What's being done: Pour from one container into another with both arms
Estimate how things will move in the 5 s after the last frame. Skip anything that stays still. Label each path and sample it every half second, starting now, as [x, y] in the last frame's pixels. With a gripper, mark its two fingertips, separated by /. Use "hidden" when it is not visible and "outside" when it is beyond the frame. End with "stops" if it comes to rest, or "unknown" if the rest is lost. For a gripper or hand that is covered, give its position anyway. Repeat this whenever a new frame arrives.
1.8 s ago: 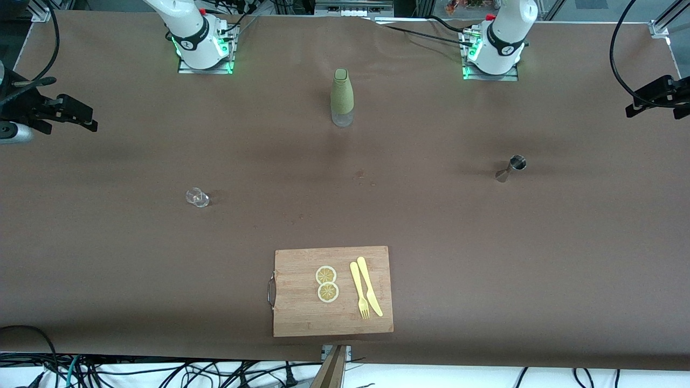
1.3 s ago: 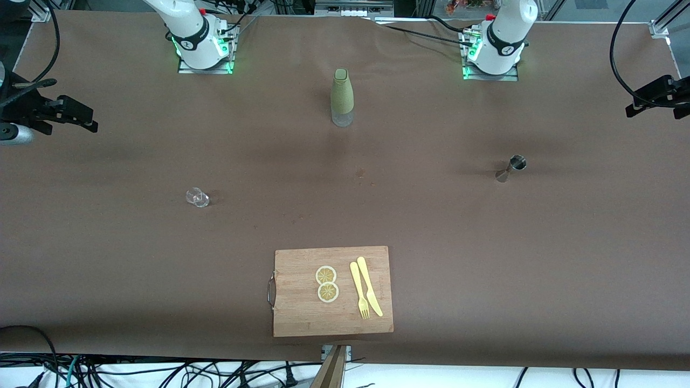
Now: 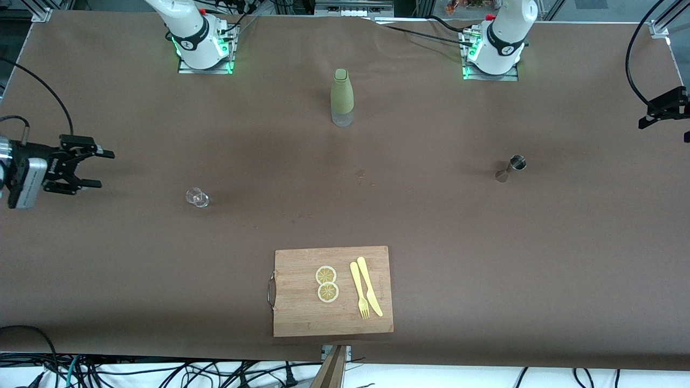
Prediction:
small clear glass: [197, 197] [197, 197] [197, 197] [197, 197] [198, 196] [199, 195] [200, 189] [215, 187] [235, 186] [247, 185] [247, 185]
robot's left gripper: [639, 125]/[681, 136] [625, 153]/[652, 176] [595, 165]/[610, 194] [567, 164]/[575, 192] [540, 165]/[545, 191] [522, 159]/[525, 185] [508, 157]/[510, 182] [505, 159]/[507, 182] [504, 161]/[505, 180] [504, 161]/[505, 179] [503, 166]/[504, 174]
robot's right gripper: [100, 183]/[113, 156] [144, 203]/[146, 172] [169, 217]/[172, 188] [199, 215]/[199, 188] [215, 210]/[214, 184] [218, 200]/[217, 190] [220, 190]/[219, 183] [231, 185]/[229, 180] [256, 182]/[254, 177] [268, 181]/[266, 176] [267, 181]/[265, 176]

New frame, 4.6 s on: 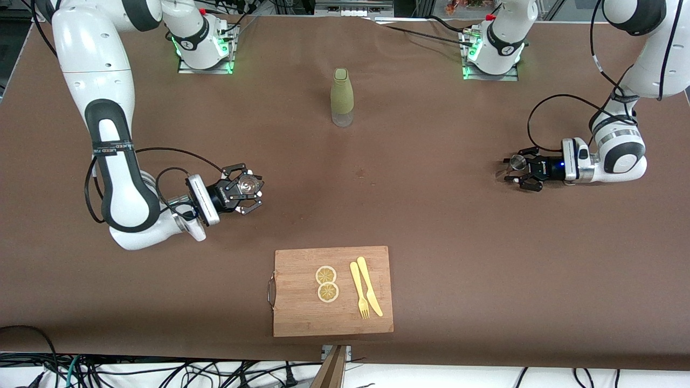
small clear glass: [247, 185] [246, 185] [245, 182] [269, 176] [293, 170] [315, 165] [331, 163] [335, 166] [339, 168] stops
metal jigger: [511, 168] [511, 168] [510, 169] [486, 182] [460, 195] [408, 198] [380, 190] [368, 188] [358, 186] [351, 185] [349, 183]
robot's left gripper: [504, 162]/[505, 178] [503, 167]/[504, 173] [503, 167]/[504, 173] [499, 175]/[499, 181] [453, 196]/[454, 202] [403, 198]/[404, 205] [374, 190]/[376, 197] [357, 189]/[359, 195] [351, 190]/[353, 196] [342, 185]/[345, 191] [342, 186]/[345, 192]
robot's right gripper: [268, 181]/[266, 176] [267, 181]/[265, 176] [264, 176]/[262, 171] [281, 166]/[278, 161] [309, 165]/[307, 160] [327, 161]/[326, 156] [341, 160]/[340, 154] [346, 161]/[346, 156] [348, 165]/[348, 160] [345, 168]/[345, 163] [343, 169]/[343, 163]

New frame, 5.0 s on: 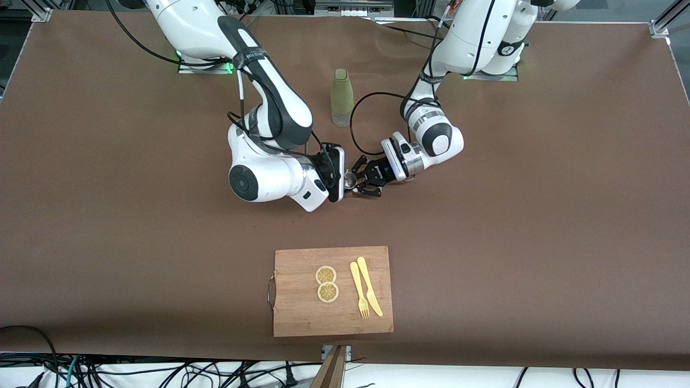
small clear glass: [342, 172] hidden hidden hidden hidden hidden hidden hidden hidden hidden [208, 173]
metal jigger: [349, 183] [348, 183] [348, 183] [348, 183] [348, 183] [348, 183] [348, 182] [355, 182] [389, 189] [423, 195] [461, 192]
robot's left gripper: [343, 186]/[345, 192] [340, 185]/[343, 191] [341, 185]/[343, 191] [340, 186]/[342, 191] [340, 186]/[342, 191] [340, 186]/[343, 192] [340, 186]/[343, 192] [340, 181]/[343, 187] [347, 188]/[350, 194] [394, 203]/[397, 209] [453, 192]/[455, 199]
robot's right gripper: [343, 169]/[343, 163] [342, 170]/[342, 164] [341, 170]/[341, 165] [338, 171]/[338, 166] [337, 169]/[338, 164] [336, 165]/[336, 160] [339, 163]/[339, 157] [343, 162]/[343, 157] [319, 161]/[317, 156] [260, 165]/[257, 160] [222, 170]/[220, 166]

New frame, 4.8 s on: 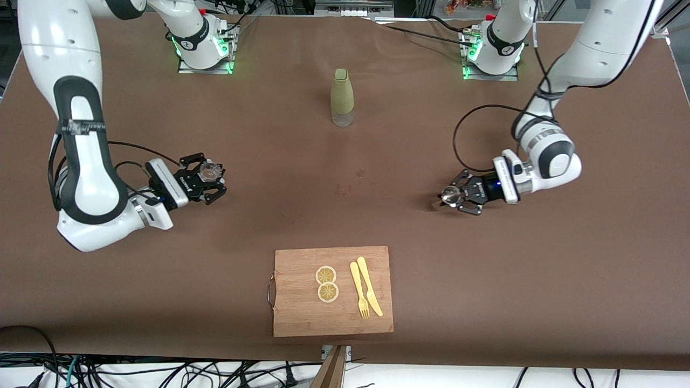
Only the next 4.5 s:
metal jigger: [445, 199] [493, 178] [510, 168] stops
robot's left gripper: [437, 198]/[439, 205] [485, 176]/[485, 183] [503, 168]/[503, 174] [507, 168]/[507, 173] [504, 168]/[504, 173] [508, 165]/[508, 176] [535, 158]/[534, 184] [601, 140]/[605, 172] [619, 118]/[640, 146] [598, 113]/[638, 120]
robot's right gripper: [229, 169]/[226, 164] [220, 171]/[217, 167] [229, 174]/[226, 170] [234, 178]/[230, 172] [227, 189]/[214, 167] [187, 194]/[176, 169] [158, 197]/[148, 167] [104, 190]/[109, 156] [73, 170]/[101, 143] [65, 143]/[108, 138]

